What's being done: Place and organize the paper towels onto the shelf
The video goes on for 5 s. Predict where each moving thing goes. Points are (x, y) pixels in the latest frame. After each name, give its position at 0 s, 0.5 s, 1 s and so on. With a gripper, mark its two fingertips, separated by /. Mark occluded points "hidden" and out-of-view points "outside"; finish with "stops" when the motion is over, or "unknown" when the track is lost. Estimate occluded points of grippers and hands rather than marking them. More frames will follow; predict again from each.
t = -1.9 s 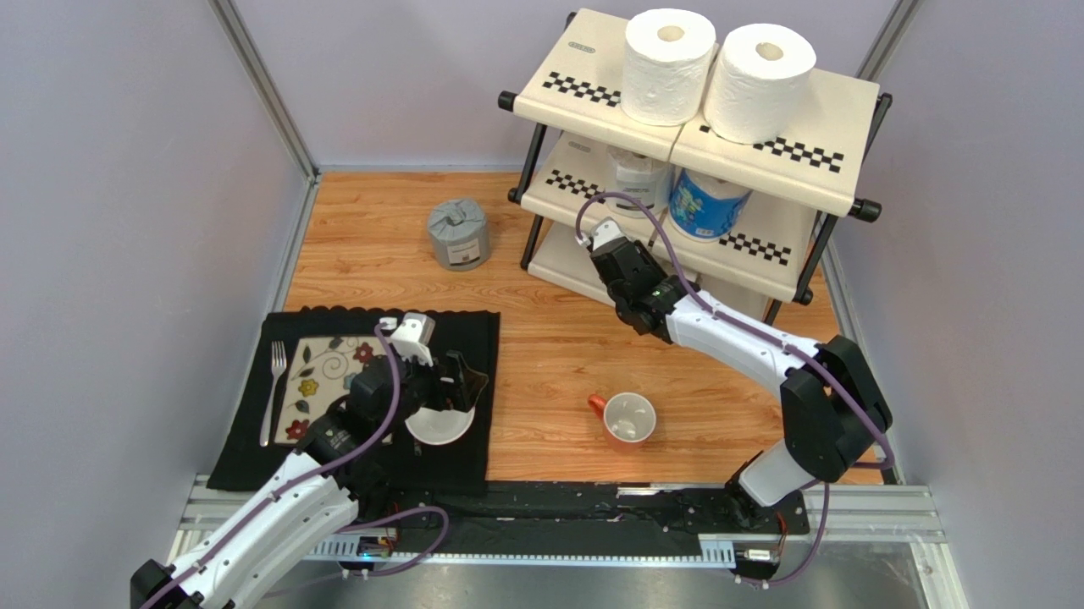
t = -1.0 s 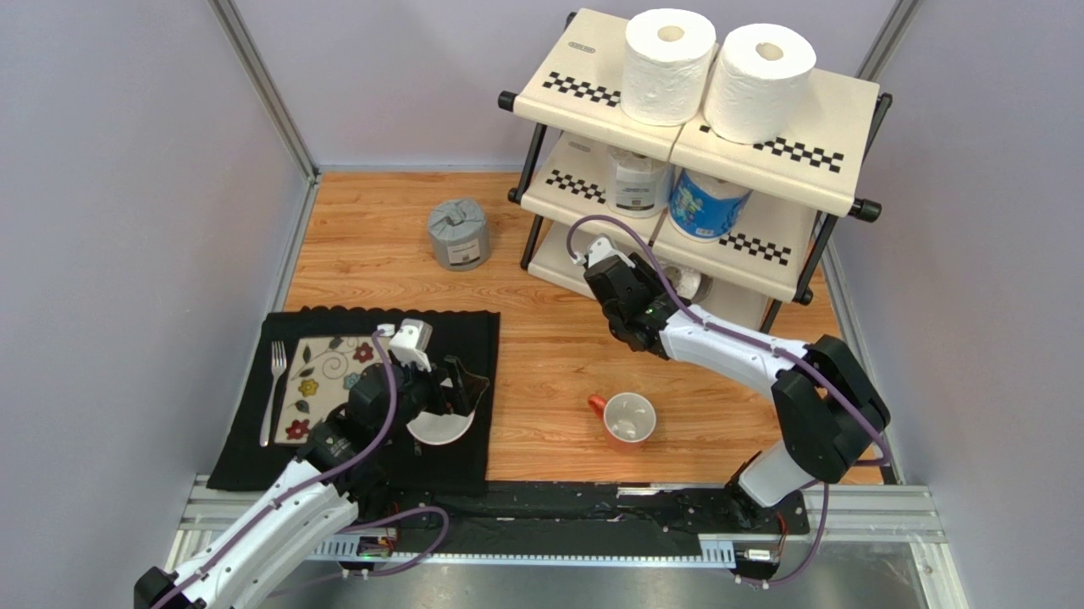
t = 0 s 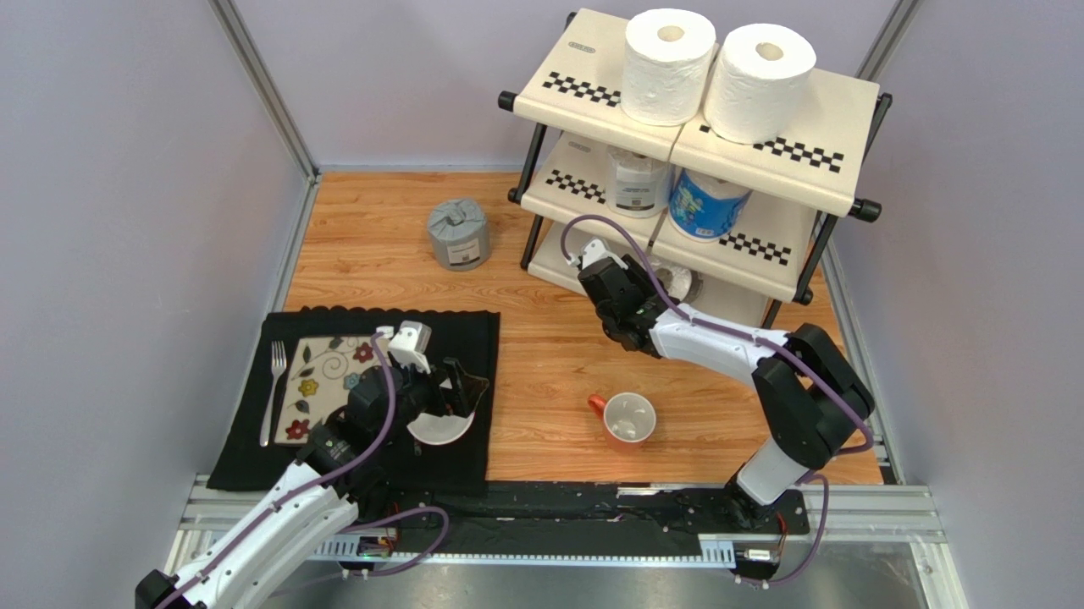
robot's left gripper: (449, 373)/(486, 380) (448, 374)/(486, 381) (449, 374)/(486, 380) (450, 373)/(487, 380) (450, 374)/(487, 380) (448, 374)/(485, 380) (422, 374)/(461, 374) (414, 376)/(454, 374) (408, 362)/(451, 361) (404, 290)/(451, 286) (425, 200)/(462, 189)
robot's right gripper: (645, 293)/(657, 283) (641, 293)/(658, 280) (640, 294)/(662, 277) (643, 291)/(666, 274) (648, 283)/(672, 267) (577, 299)/(599, 276) (456, 259)/(478, 231) (439, 243)/(464, 213) (453, 261)/(481, 233) (583, 254)/(631, 239) (623, 294)/(669, 281)

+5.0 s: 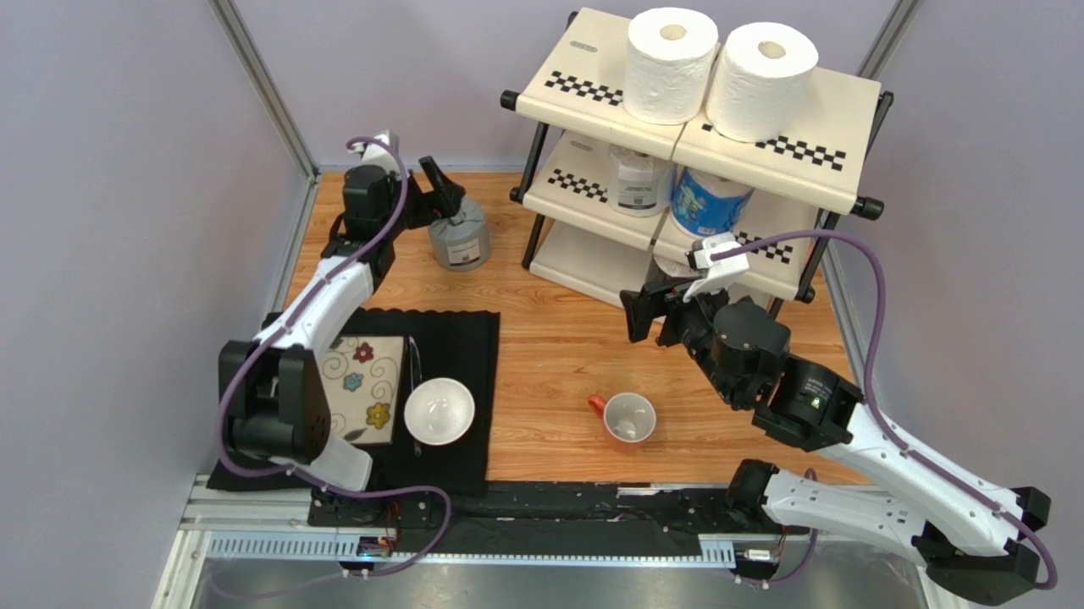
grey-wrapped paper roll: (459, 233) (459, 233) (459, 233) (459, 233) (459, 233) (461, 233) (464, 233) (467, 222) (511, 296) (528, 337) (547, 354)
robot's left gripper: (425, 200)/(462, 189) (426, 227)/(462, 215) (426, 237)/(462, 225) (421, 229)/(455, 215) (425, 222)/(453, 211) (433, 225)/(455, 217) (445, 223)/(453, 221) (444, 219)/(453, 216) (481, 275)/(490, 275) (508, 321)/(517, 322) (519, 331)/(547, 339)
robot's right gripper: (623, 294)/(669, 281) (627, 302)/(673, 289) (629, 304)/(676, 291) (628, 308)/(674, 294) (628, 310)/(675, 295) (630, 310)/(678, 296) stops

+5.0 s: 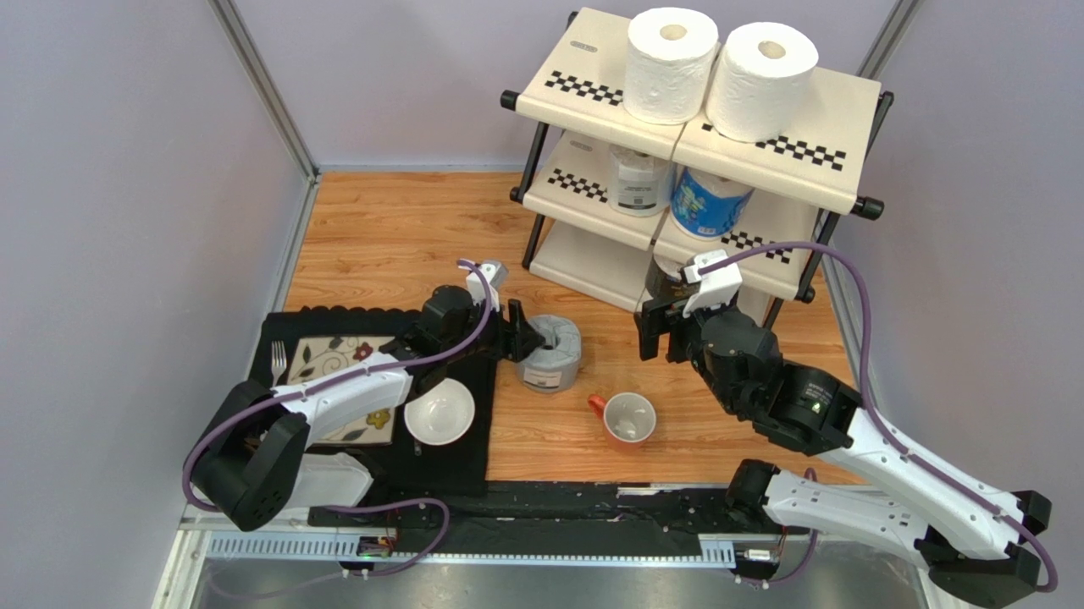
grey-wrapped paper roll: (547, 354) (547, 354) (547, 354) (547, 354) (547, 354) (547, 354) (547, 352) (557, 341) (598, 282) (611, 260) (618, 257)
robot's left gripper: (520, 331)/(545, 339) (501, 305)/(537, 318) (419, 348)/(456, 343) (416, 351)/(453, 346) (415, 351)/(452, 346) (415, 354)/(451, 349) (415, 358)/(451, 352) stops
robot's right gripper: (637, 316)/(685, 301) (614, 327)/(661, 304) (526, 363)/(564, 329) (497, 373)/(535, 344) (499, 376)/(537, 348) (503, 377)/(540, 350) (516, 367)/(540, 349) (533, 349)/(545, 340) (571, 285)/(583, 278) (581, 262)/(593, 255) (591, 257)/(603, 251)

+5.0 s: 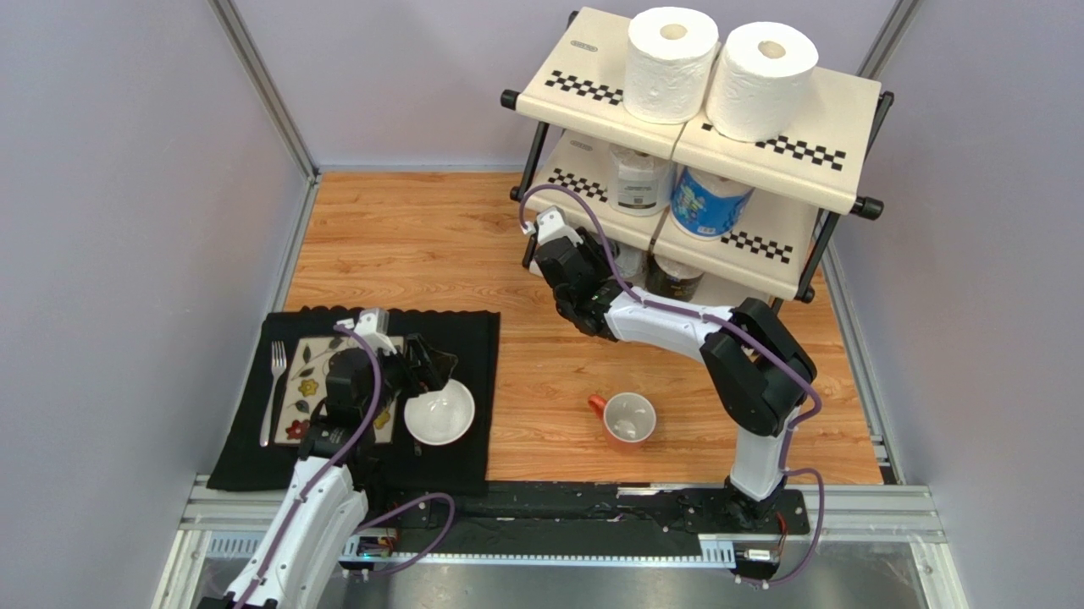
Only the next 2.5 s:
robot's right gripper: (591, 258)/(604, 250) (588, 266)/(609, 253) (585, 266)/(613, 250) (589, 255)/(619, 239) (575, 271)/(608, 253) (549, 323)/(588, 294)

